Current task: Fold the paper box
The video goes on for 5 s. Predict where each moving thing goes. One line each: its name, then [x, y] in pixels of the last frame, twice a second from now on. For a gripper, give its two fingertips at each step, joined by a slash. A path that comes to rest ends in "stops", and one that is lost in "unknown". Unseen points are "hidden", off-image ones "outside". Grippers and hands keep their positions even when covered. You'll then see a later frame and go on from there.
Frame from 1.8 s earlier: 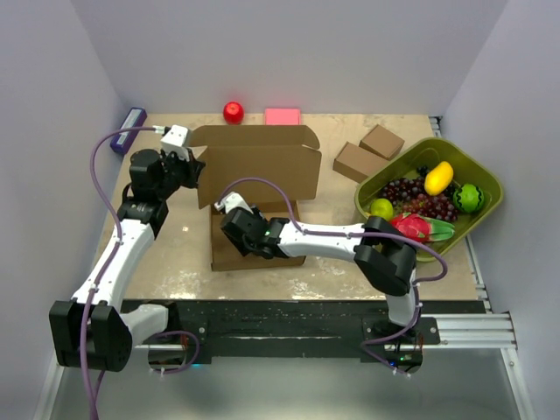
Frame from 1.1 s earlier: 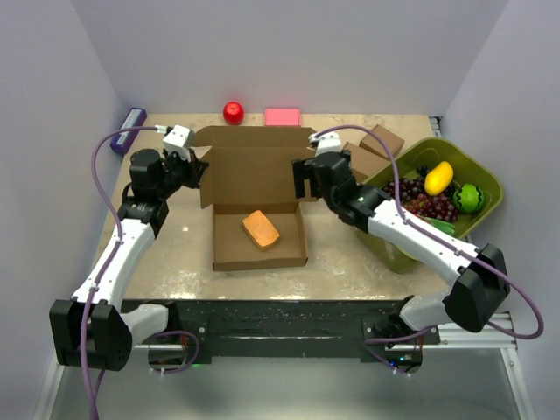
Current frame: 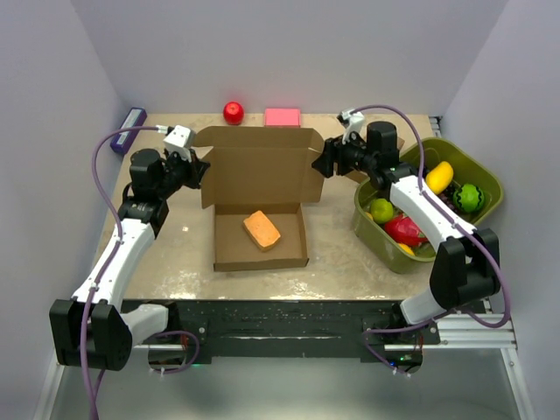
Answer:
large brown cardboard box: [260, 197] [266, 197] [273, 197] [275, 193] [276, 188] [277, 183] [280, 197] [283, 209] stops
orange sponge block: [262, 230] [269, 229] [276, 229] [278, 221] [280, 213] [281, 204] [286, 206] [291, 207] stops
robot's left gripper: [209, 162]/[209, 162] [210, 163]/[210, 163] [223, 162]/[223, 162] [233, 144]/[233, 144] [240, 145]/[240, 145] [242, 154]/[242, 154] [245, 179]/[245, 179] [240, 212]/[250, 213] [237, 224]/[255, 230] [237, 228]/[255, 237] [233, 190]/[259, 204]
robot's right gripper: [313, 164]/[327, 157] [306, 169]/[307, 168] [313, 164]/[314, 164] [318, 150]/[318, 150] [319, 151]/[320, 151] [321, 162]/[321, 162] [322, 188]/[323, 188] [318, 212]/[326, 213] [312, 221]/[332, 224] [316, 238]/[342, 236] [324, 210]/[355, 206]

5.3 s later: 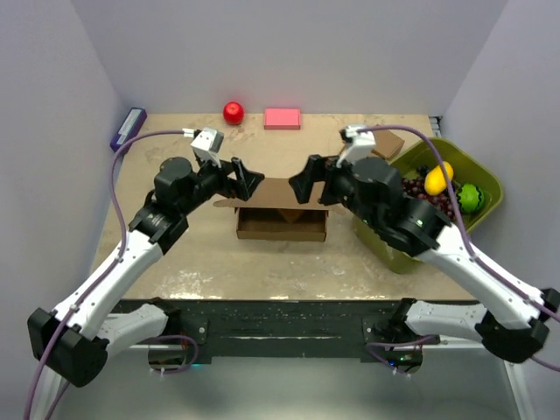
large brown cardboard box: [282, 209] [282, 209] [282, 211] [282, 213] [282, 216] [282, 217] stops
robot's left gripper: [239, 166]/[264, 175] [247, 181]/[265, 185] [248, 197]/[262, 200] [247, 206]/[260, 209] [246, 212]/[258, 214] [236, 206]/[248, 208] [231, 218]/[240, 218] [232, 219]/[240, 219] [226, 221]/[243, 221] [215, 179]/[240, 181] [221, 194]/[243, 197]
robot's right gripper: [290, 179]/[323, 174] [262, 178]/[290, 176] [271, 202]/[297, 201] [275, 209]/[300, 209] [277, 215]/[301, 215] [289, 213]/[314, 213] [293, 223]/[318, 222] [294, 227]/[319, 227] [291, 224]/[320, 223] [305, 173]/[334, 174] [310, 197]/[334, 198]

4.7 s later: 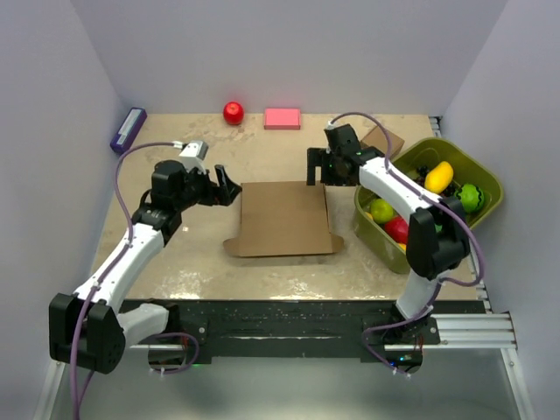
large brown cardboard box: [284, 220] [282, 221] [275, 225] [272, 229] [272, 229] [274, 228] [264, 229] [250, 232] [251, 234] [257, 237] [259, 239]
robot's left gripper: [218, 184]/[241, 187] [222, 196]/[243, 199] [221, 206]/[242, 207] [217, 226]/[238, 223] [218, 227]/[237, 223] [225, 229]/[236, 227] [223, 223]/[231, 221] [205, 226]/[215, 222] [202, 226]/[221, 218] [206, 225]/[225, 218] [207, 232]/[226, 223]
robot's right gripper: [309, 183]/[336, 183] [307, 199]/[330, 200] [304, 203]/[314, 203] [305, 201]/[308, 202] [306, 201]/[310, 201] [308, 199]/[312, 200] [298, 203]/[315, 204] [276, 210]/[294, 211] [286, 211]/[289, 211] [291, 210]/[294, 210] [291, 210]/[294, 210]

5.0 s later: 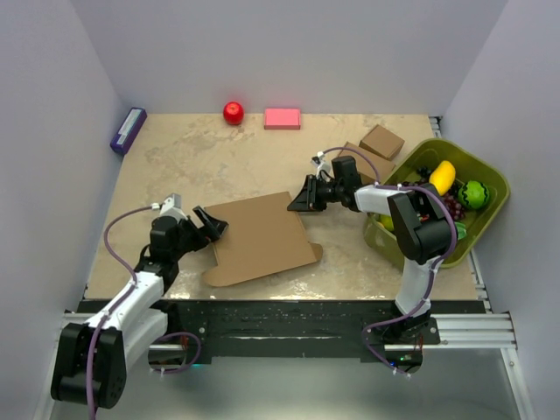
large brown cardboard box: [259, 239] [261, 241] [266, 237] [269, 232] [271, 230] [275, 231] [270, 231] stops
robot's left gripper: [207, 232]/[226, 223] [213, 239]/[229, 229] [217, 235]/[230, 227] [225, 229]/[237, 223] [231, 225]/[243, 218] [234, 226]/[244, 219] [231, 230]/[238, 220] stops
robot's right gripper: [291, 210]/[294, 210] [292, 209]/[294, 210] [295, 207]/[297, 208] [296, 206]/[299, 207] [299, 204]/[303, 205] [297, 202]/[321, 200] [266, 240]/[289, 215] [254, 277]/[270, 249] [251, 274]/[263, 251] [256, 259]/[263, 245] [255, 252]/[259, 245]

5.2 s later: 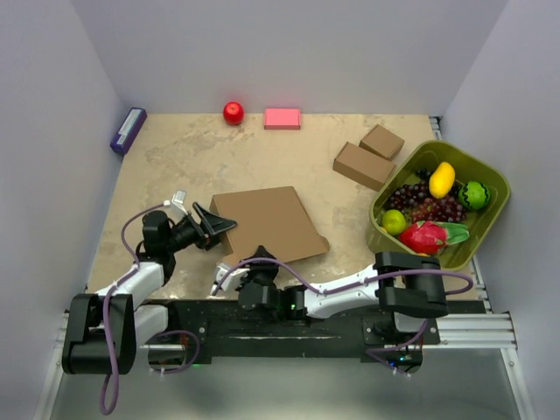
large brown cardboard box: [268, 228] [271, 229] [274, 229] [273, 229] [271, 228] [283, 228] [305, 229] [289, 222] [287, 220] [289, 218] [289, 211]
robot's left gripper: [230, 233]/[236, 222] [233, 234]/[234, 223] [237, 238]/[236, 225] [230, 229]/[240, 218] [223, 231]/[237, 220] [224, 226]/[237, 214] [217, 215]/[227, 200] [185, 185]/[206, 178] [185, 190]/[208, 185] [191, 194]/[214, 189] [193, 195]/[215, 190]
robot's right gripper: [255, 252]/[259, 245] [252, 259]/[264, 237] [258, 254]/[266, 239] [255, 247]/[264, 230] [258, 249]/[265, 230] [258, 247]/[267, 228] [283, 247]/[290, 229] [270, 243]/[279, 222] [261, 245]/[270, 223] [261, 230]/[271, 209] [262, 221]/[270, 202]

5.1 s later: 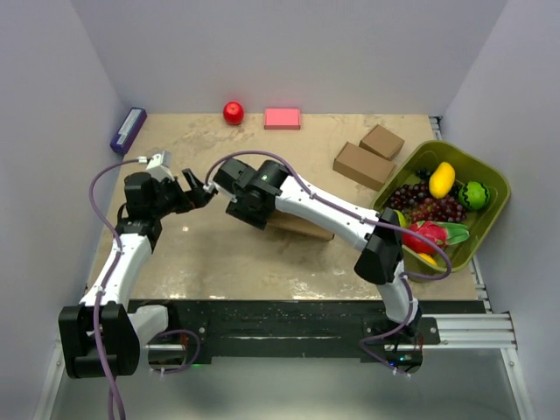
large brown cardboard box: [289, 210] [292, 206] [294, 205] [295, 205] [296, 204] [297, 203] [296, 195] [297, 188] [295, 193] stops
robot's left gripper: [193, 195]/[215, 190] [202, 187]/[221, 186] [222, 172]/[238, 180] [233, 158]/[246, 167] [246, 162]/[248, 164] [248, 164]/[249, 164] [246, 161]/[246, 161] stops
robot's right gripper: [263, 218]/[272, 199] [266, 205]/[276, 188] [269, 201]/[279, 186] [270, 201]/[279, 185] [270, 200]/[280, 184] [265, 199]/[282, 175] [292, 179]/[321, 160] [349, 180]/[385, 174] [348, 158]/[374, 153] [351, 169]/[380, 164] [347, 195]/[370, 191]

